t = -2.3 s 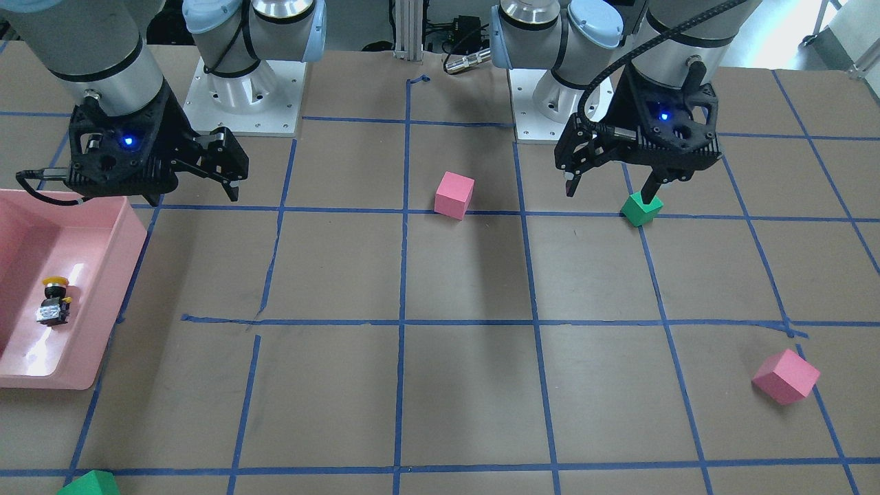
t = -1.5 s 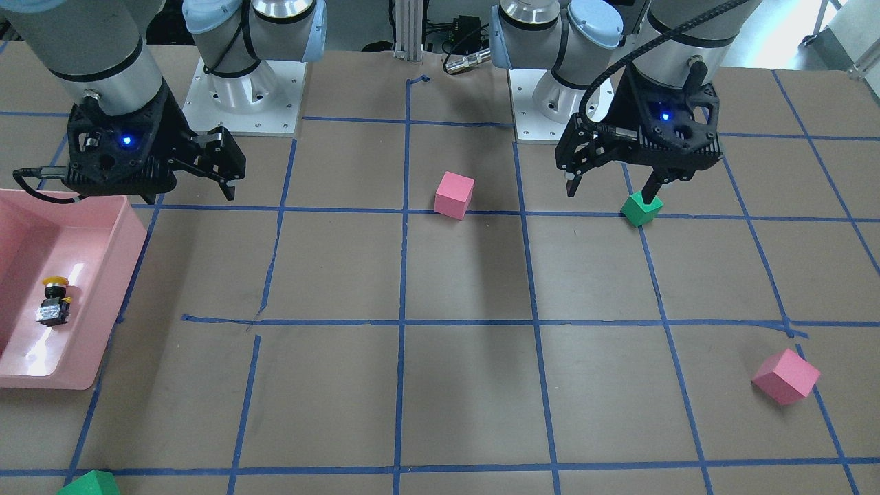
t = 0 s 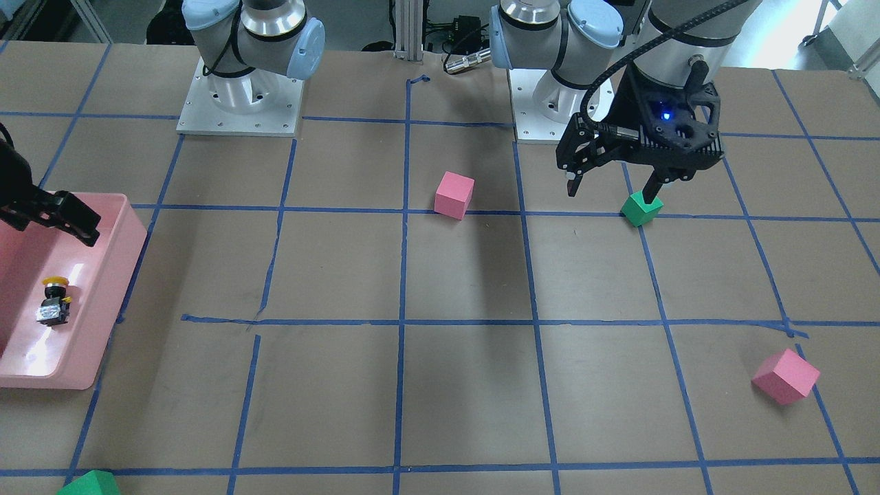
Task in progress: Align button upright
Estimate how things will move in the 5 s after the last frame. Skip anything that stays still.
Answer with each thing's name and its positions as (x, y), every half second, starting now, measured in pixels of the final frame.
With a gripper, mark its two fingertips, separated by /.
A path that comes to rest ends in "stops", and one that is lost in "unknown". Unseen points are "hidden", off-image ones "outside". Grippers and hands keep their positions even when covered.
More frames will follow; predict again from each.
yellow-capped black push button: (54, 301) (54, 301) (54, 301) (54, 301) (54, 301) (41, 299) (26, 297) (12, 295) (70, 311) (140, 330) (184, 342)
robot's right gripper: (93, 237)/(29, 223) (48, 277)/outside (51, 292)/outside (60, 298)/(6, 287) (73, 298)/(21, 289) (74, 299)/(33, 292) (61, 298)/(40, 294) (35, 288)/(13, 284) outside (78, 302)/(48, 301) (272, 338)/(247, 339)

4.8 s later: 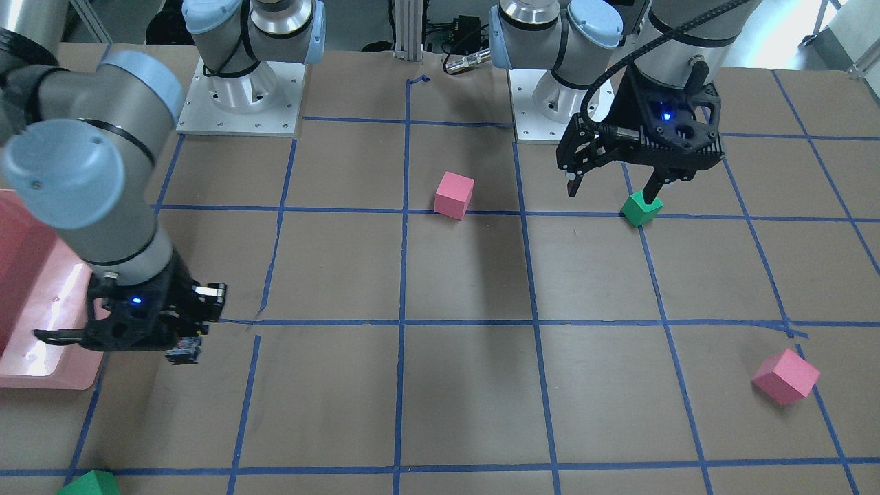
yellow-capped black push button: (184, 342) hidden hidden (411, 366) stops
robot's left gripper: (642, 200)/(574, 193) (645, 200)/(577, 194) (646, 200)/(578, 194) (645, 200)/(578, 195) (645, 200)/(577, 195) (645, 200)/(577, 195) (638, 195)/(572, 190) (607, 186)/(545, 192) (547, 220)/(489, 234) (504, 250)/(449, 262) (479, 270)/(426, 281)
robot's right gripper: (206, 324)/(179, 325) (347, 346)/(324, 348) (400, 353)/(378, 355) (419, 355)/(399, 357) (424, 353)/(403, 355) (432, 332)/(378, 340) (355, 304)/(293, 310) (270, 253)/(199, 259) (257, 236)/(183, 243) (250, 216)/(176, 223) (249, 185)/(176, 190)

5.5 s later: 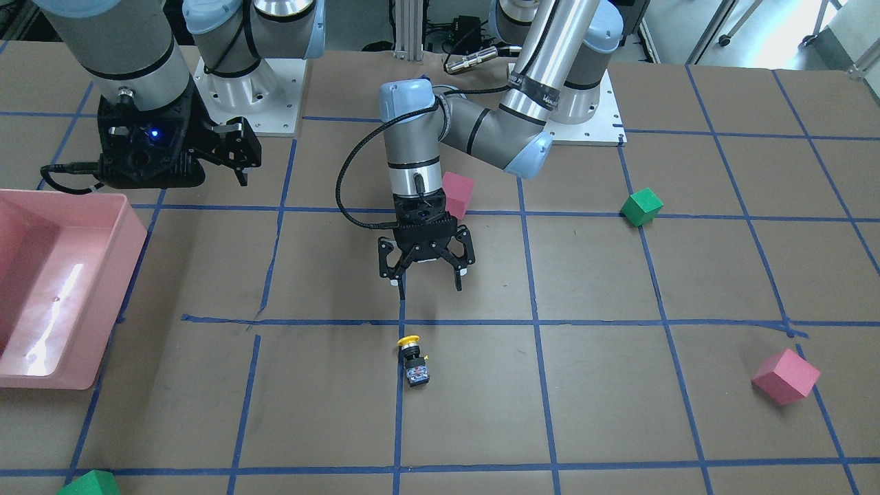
robot's left gripper: (456, 290)/(404, 298) (442, 313)/(391, 318) (441, 316)/(391, 322) (439, 321)/(390, 331) (434, 330)/(387, 341) (433, 337)/(387, 349) (434, 342)/(393, 353) (432, 346)/(392, 357) (428, 349)/(398, 357) (425, 350)/(401, 357) (420, 351)/(402, 355)
robot's right gripper: (244, 178)/(171, 180) (234, 177)/(160, 179) (231, 177)/(156, 179) (230, 176)/(155, 180) stops

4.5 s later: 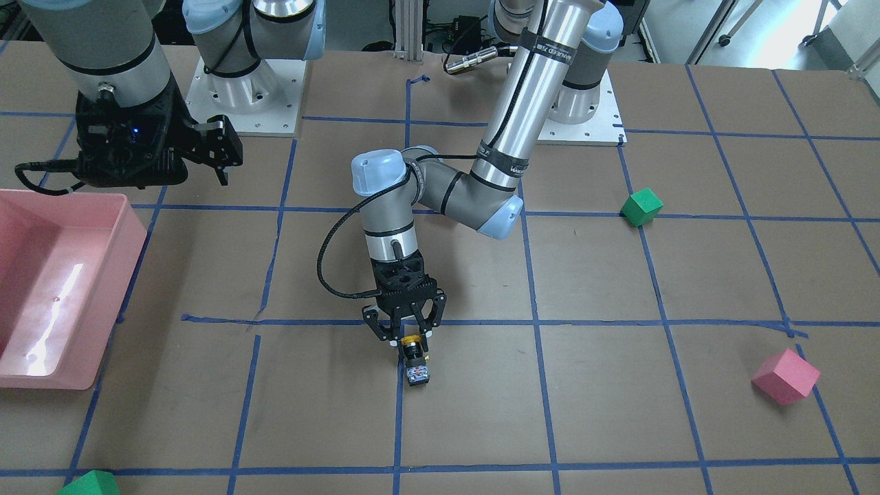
robot's left gripper: (424, 350)/(401, 357) (420, 351)/(402, 355) (422, 351)/(404, 355) (429, 355)/(410, 360) (443, 343)/(396, 357) (440, 336)/(395, 349) (433, 338)/(393, 347) (425, 343)/(397, 349) (421, 345)/(398, 350) (414, 347)/(391, 351) (415, 337)/(394, 344)

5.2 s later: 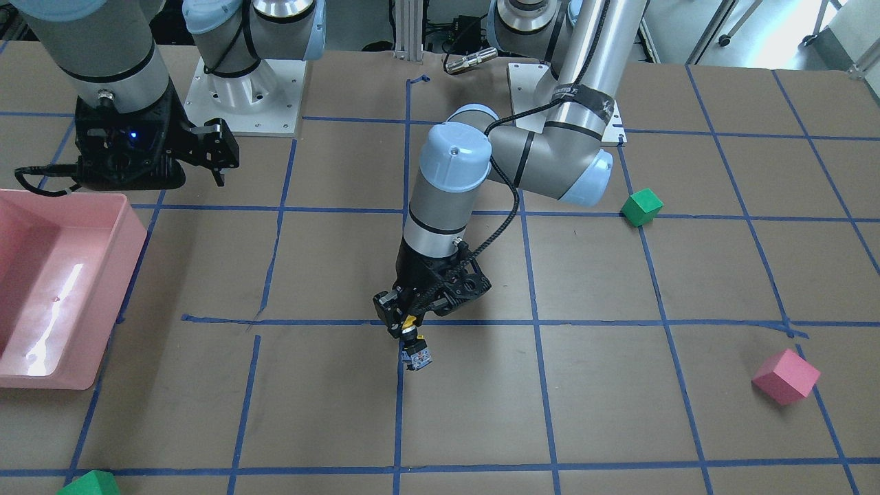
yellow-capped black push button: (414, 344) (391, 319) (392, 310) (394, 308) (396, 310) stops
robot's left gripper: (412, 323)/(393, 334) (386, 300)/(378, 319) (386, 294)/(383, 316) (388, 291)/(385, 312) (392, 294)/(388, 314) (398, 288)/(392, 325) (427, 301)/(414, 344) (478, 296)/(440, 322) (557, 259)/(500, 269) (609, 200)/(542, 198) (623, 151)/(555, 150)
robot's right gripper: (220, 178)/(146, 180) (217, 178)/(142, 180) (216, 178)/(142, 179) (224, 180)/(147, 185) (241, 184)/(166, 191) stops

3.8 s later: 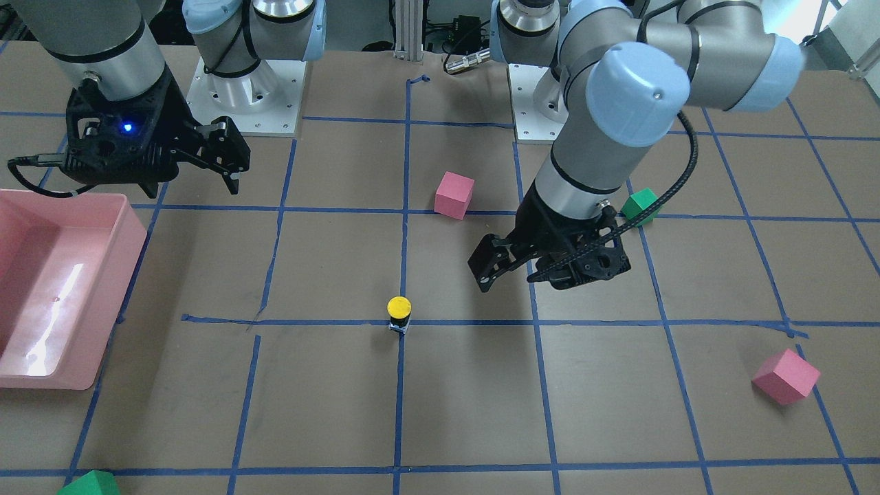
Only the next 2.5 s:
robot's left gripper: (532, 274)/(480, 289) (596, 219)/(532, 219) (623, 162)/(554, 161) (623, 148)/(555, 147) (628, 184)/(558, 183) (625, 195)/(558, 197)

